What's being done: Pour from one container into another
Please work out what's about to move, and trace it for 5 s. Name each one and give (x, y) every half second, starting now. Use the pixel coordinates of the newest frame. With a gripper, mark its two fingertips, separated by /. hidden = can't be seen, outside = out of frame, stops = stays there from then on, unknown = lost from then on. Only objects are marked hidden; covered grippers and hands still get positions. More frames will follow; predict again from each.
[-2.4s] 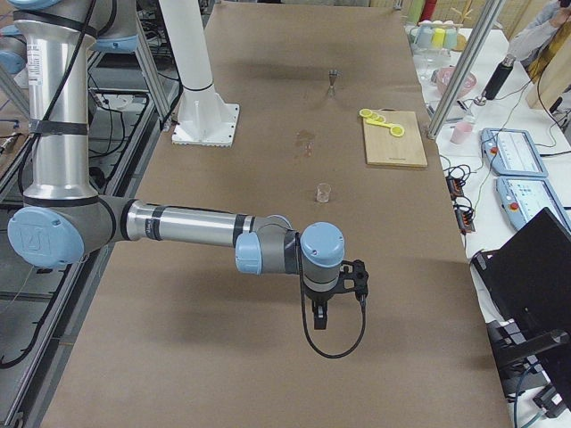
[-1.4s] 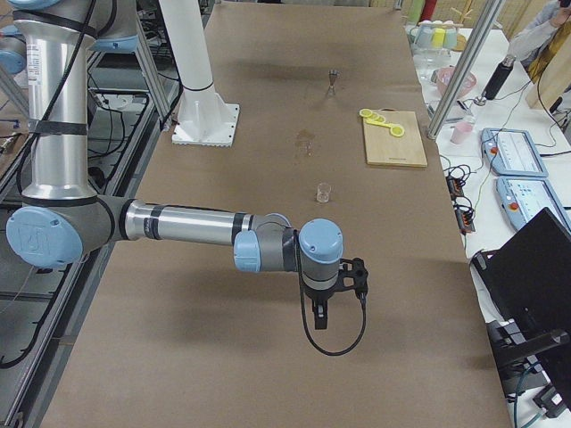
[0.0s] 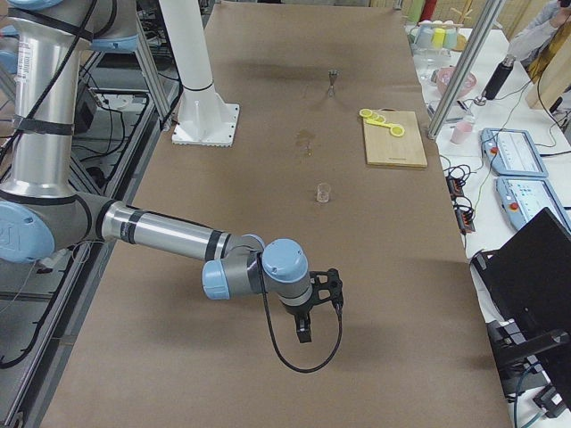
robot's left gripper: outside outside outside outside outside outside outside outside/(330, 1) (328, 11)/(337, 14) (323, 31)/(331, 34) (313, 48)/(318, 53)
robot's right gripper: (304, 301)/(308, 334) (310, 290)/(318, 322) (320, 266)/(335, 294) (318, 243)/(337, 264) (310, 229)/(332, 244) (312, 219)/(336, 228) (311, 205)/(335, 210) (305, 199)/(329, 203) (302, 196)/(326, 200) (305, 198)/(329, 201) (309, 199)/(333, 203)

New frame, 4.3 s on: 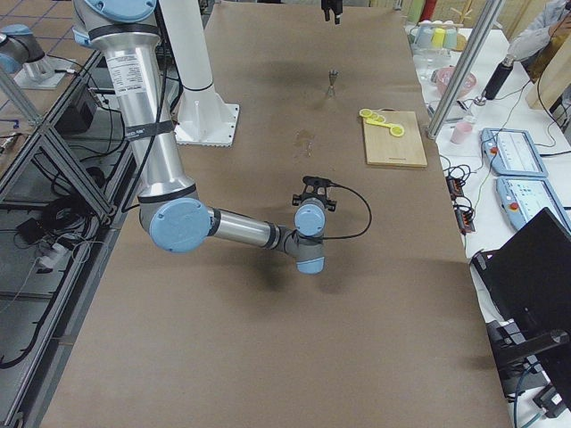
robot's left gripper: (327, 23)/(335, 26) (318, 40)/(324, 45) (307, 59)/(309, 65) (310, 61)/(311, 69) (311, 63)/(312, 73) (313, 68)/(314, 77) (317, 75)/(318, 85) (324, 79)/(326, 88) (328, 79)/(330, 89) stops
robot's right gripper: (304, 197)/(327, 201) (308, 199)/(332, 202) (312, 200)/(335, 204) (314, 197)/(338, 200) (318, 197)/(341, 201) (317, 191)/(340, 196) (314, 190)/(336, 195) stops

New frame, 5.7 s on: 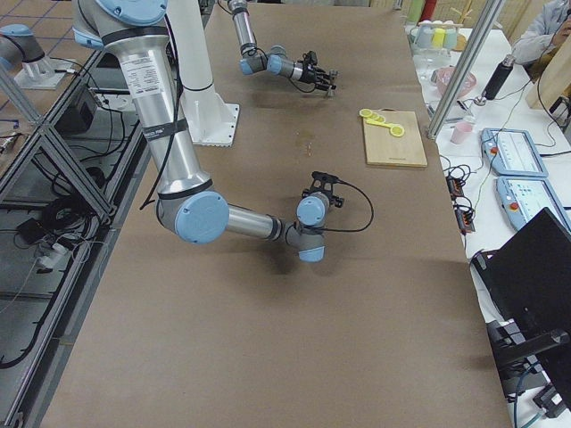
steel jigger: (332, 83) (332, 83) (332, 83) (333, 83) (336, 80) (340, 75) (345, 71) (345, 74) (344, 77) (341, 81) (334, 86)
robot's left gripper: (332, 80)/(334, 89) (333, 81)/(335, 88) (333, 82)/(335, 88) (334, 84)/(335, 89) (336, 82)/(337, 85) (342, 76)/(342, 78) (348, 72)/(347, 75) (350, 75)/(348, 78) (347, 81)/(345, 83) (344, 84)/(342, 86) (336, 93)/(333, 95)
robot's right gripper: (316, 192)/(336, 198) (316, 193)/(336, 198) (318, 194)/(335, 198) (322, 191)/(333, 194) (330, 180)/(342, 182) (335, 159)/(348, 162) (338, 147)/(351, 149) (341, 151)/(355, 154) (339, 160)/(353, 163) stops

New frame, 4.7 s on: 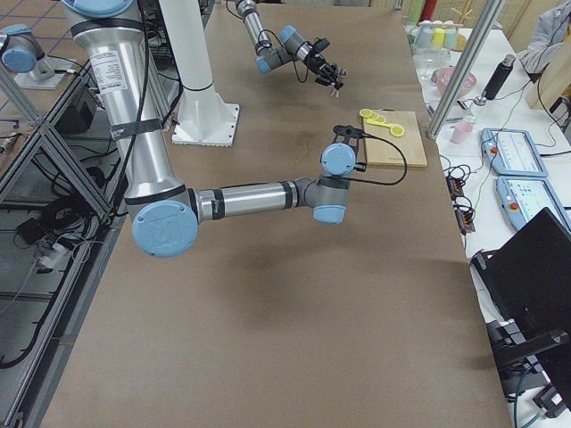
steel jigger: (339, 83) (330, 89) (321, 95) (312, 101) (306, 105) (301, 109) (297, 111) stops
robot's left gripper: (342, 87)/(339, 89) (332, 99)/(329, 100) (324, 104)/(320, 105) (315, 108)/(311, 109) (302, 114)/(297, 116) stops
robot's right gripper: (338, 163)/(351, 166) (336, 167)/(350, 170) (331, 176)/(345, 178) (331, 172)/(345, 175) (321, 142)/(335, 144) (297, 110)/(310, 112) (293, 105)/(306, 107) (294, 109)/(307, 110) (292, 114)/(305, 114) stops

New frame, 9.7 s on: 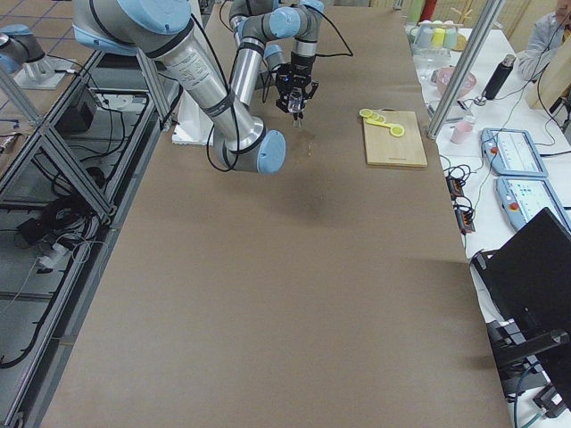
small clear glass cup: (295, 103) (298, 103) (298, 102) (299, 102) (299, 102) (298, 101) (297, 97) (296, 93) (305, 101) (312, 108) hidden
steel jigger: (297, 111) (297, 111) (297, 111) (297, 111) (297, 111) (297, 111) (297, 111) (297, 111) (302, 109) (306, 105) (317, 90)
robot's left gripper: (301, 119)/(296, 120) (301, 119)/(296, 120) (301, 119)/(296, 120) (301, 119)/(296, 120) (301, 119)/(296, 120) (301, 119)/(296, 120) (301, 119)/(296, 120) (301, 118)/(296, 120) (302, 118)/(297, 119) (309, 114)/(305, 115) (329, 93)/(325, 95)
robot's right gripper: (287, 108)/(299, 110) (290, 108)/(302, 110) (291, 107)/(303, 109) (291, 107)/(303, 110) (290, 107)/(302, 110) (290, 106)/(302, 108) (289, 101)/(301, 104) (288, 97)/(300, 99) (291, 101)/(304, 103) (308, 114)/(321, 116) (334, 122)/(347, 125)

